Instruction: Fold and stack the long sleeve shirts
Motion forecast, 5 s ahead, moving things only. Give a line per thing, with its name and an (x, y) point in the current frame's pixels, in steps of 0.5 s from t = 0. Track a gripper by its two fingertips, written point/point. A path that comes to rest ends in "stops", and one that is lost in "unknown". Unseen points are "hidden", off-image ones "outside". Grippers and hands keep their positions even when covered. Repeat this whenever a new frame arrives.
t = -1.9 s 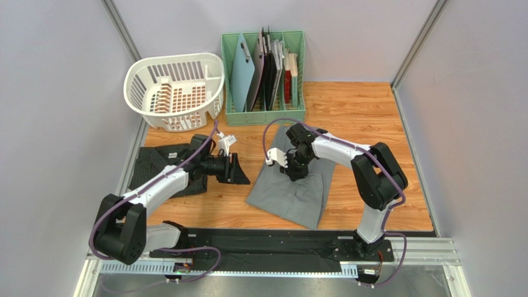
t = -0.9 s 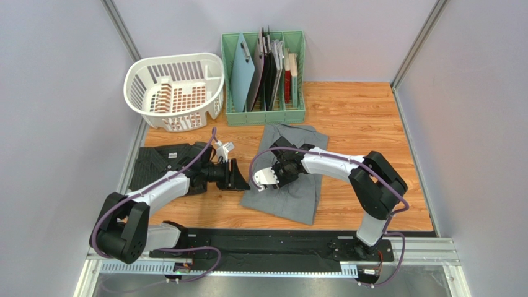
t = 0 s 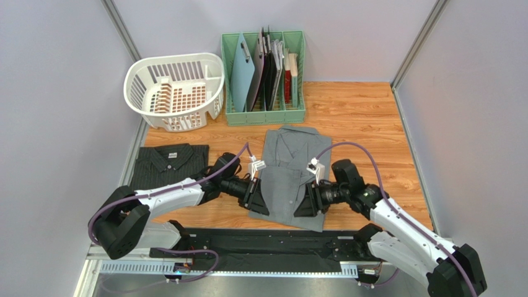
robot's left gripper: (268, 212)/(269, 213) (274, 214)/(275, 214) (275, 207)/(276, 207) (262, 160)/(265, 162) (259, 163)/(262, 166) (257, 163)/(261, 166) (265, 178)/(269, 180) (281, 199)/(284, 199) (282, 190)/(285, 191) (277, 199)/(277, 210) (279, 216)/(276, 226)
robot's right gripper: (294, 216)/(298, 212) (298, 220)/(301, 221) (305, 206)/(308, 207) (308, 194)/(310, 194) (300, 186)/(302, 187) (291, 169)/(295, 171) (303, 160)/(308, 164) (304, 166)/(308, 168) (307, 203)/(310, 206) (303, 178)/(306, 180) (293, 175)/(294, 175)

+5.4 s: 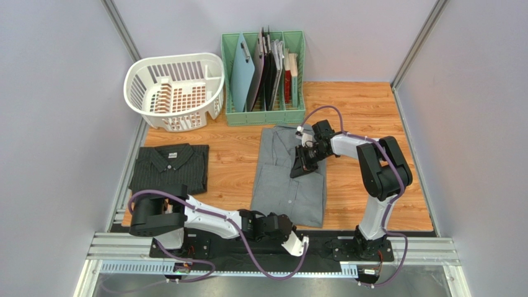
grey long sleeve shirt: (290, 177) (289, 183) (289, 198) (290, 197) (291, 192) (290, 187) (291, 186) (291, 186) (292, 180) (293, 168) (291, 162)
robot's left gripper: (284, 219)/(283, 222) (285, 226)/(285, 226) (281, 224)/(281, 224) (286, 198)/(286, 198) (291, 170)/(291, 170) (294, 161)/(294, 161) (294, 159)/(293, 160) (270, 138)/(273, 145) (271, 166)/(275, 168) (255, 146)/(260, 146) (265, 149)/(270, 150)
robot's right gripper: (291, 176)/(292, 176) (287, 190)/(288, 190) (281, 182)/(284, 181) (293, 156)/(296, 156) (293, 162)/(295, 162) (291, 161)/(292, 161) (290, 160)/(292, 159) (320, 138)/(325, 137) (308, 180)/(313, 179) (299, 148)/(305, 147) (311, 153)/(316, 153)

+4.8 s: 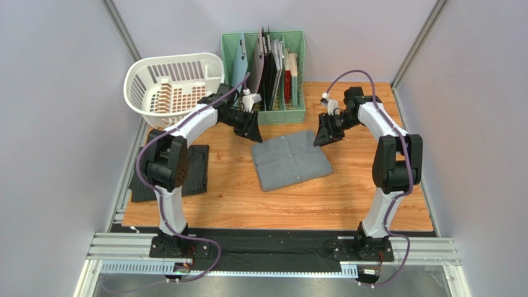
grey long sleeve shirt: (291, 160) (290, 164) (289, 164) (289, 164) (289, 164) (288, 164) (287, 164) (291, 168) (291, 169) (289, 174) (290, 188)
robot's left gripper: (259, 141)/(263, 142) (263, 158)/(268, 159) (260, 143)/(267, 158) (280, 186)/(287, 185) (276, 186)/(286, 181) (272, 168)/(281, 166) (275, 149)/(285, 142) (266, 164)/(277, 157) (241, 150)/(254, 150) (237, 152)/(251, 154) (256, 179)/(266, 176)
robot's right gripper: (314, 146)/(319, 145) (308, 171)/(312, 172) (307, 150)/(319, 143) (289, 177)/(297, 182) (289, 173)/(295, 184) (295, 153)/(301, 163) (289, 134)/(294, 144) (283, 142)/(291, 143) (289, 159)/(304, 151) (290, 179)/(299, 165) (298, 188)/(295, 172)

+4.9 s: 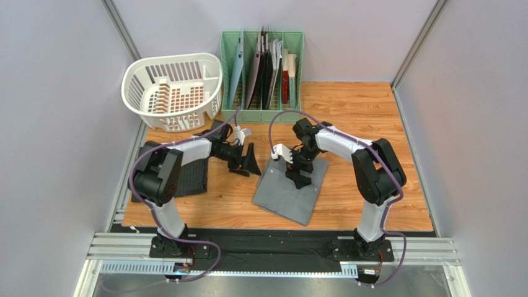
grey long sleeve shirt: (290, 188) (290, 188) (288, 186) (259, 151) (243, 149) (256, 169) (257, 171) (265, 179) (288, 186) (293, 182) (279, 193)
robot's left gripper: (250, 175)/(261, 174) (267, 178)/(275, 174) (272, 171)/(273, 171) (254, 158)/(254, 158) (251, 142)/(251, 142) (271, 175)/(277, 186) (269, 143)/(272, 149) (249, 178)/(249, 178) (285, 180)/(289, 184) (237, 152)/(246, 157) (238, 168)/(246, 172)
robot's right gripper: (298, 188)/(296, 171) (298, 188)/(295, 172) (296, 188)/(295, 172) (319, 167)/(330, 165) (335, 158)/(346, 162) (336, 165)/(348, 169) (333, 160)/(342, 169) (325, 162)/(332, 176) (322, 157)/(333, 168) (307, 167)/(308, 167) (280, 168)/(280, 168)

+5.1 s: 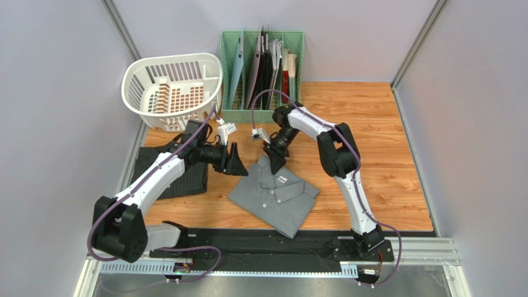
grey long sleeve shirt: (275, 196) (274, 194) (274, 194) (275, 195) (277, 193) (283, 186) (285, 183) stops
robot's left gripper: (241, 171)/(248, 174) (253, 173)/(255, 172) (252, 178)/(254, 177) (253, 184)/(255, 184) (252, 169)/(260, 168) (237, 144)/(251, 152) (225, 149)/(241, 150) (226, 183)/(242, 177) (225, 189)/(241, 181) (234, 192)/(247, 183) (246, 187)/(258, 176)
robot's right gripper: (275, 172)/(275, 169) (303, 157)/(307, 156) (299, 187)/(305, 189) (302, 158)/(309, 158) (302, 193)/(307, 191) (300, 169)/(307, 168) (307, 146)/(313, 142) (281, 205)/(281, 195) (261, 216)/(259, 207) (259, 208)/(259, 208) (254, 195)/(254, 195)

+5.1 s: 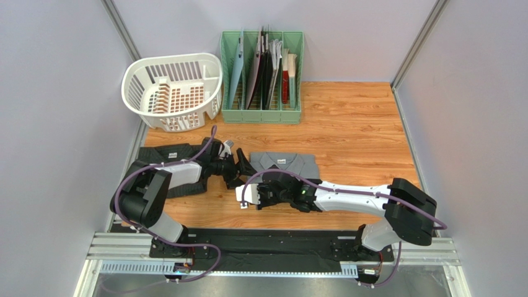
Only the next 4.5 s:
grey long sleeve shirt: (284, 179) (280, 179) (259, 177) (213, 164) (191, 155) (184, 157) (176, 159) (173, 163) stops
robot's left gripper: (248, 185)/(259, 175) (252, 182)/(260, 175) (241, 166)/(241, 166) (193, 152)/(193, 152) (183, 141)/(183, 141) (172, 147)/(172, 147) (160, 146)/(160, 146) (147, 153)/(152, 154) (149, 150)/(168, 157) (223, 127)/(237, 139)
robot's right gripper: (254, 195)/(254, 195) (248, 189)/(248, 189) (261, 192)/(262, 168) (293, 188)/(299, 164) (295, 187)/(302, 163) (295, 187)/(302, 163) (296, 188)/(303, 164) (299, 190)/(305, 166) (309, 179)/(321, 161) (341, 147)/(361, 145)

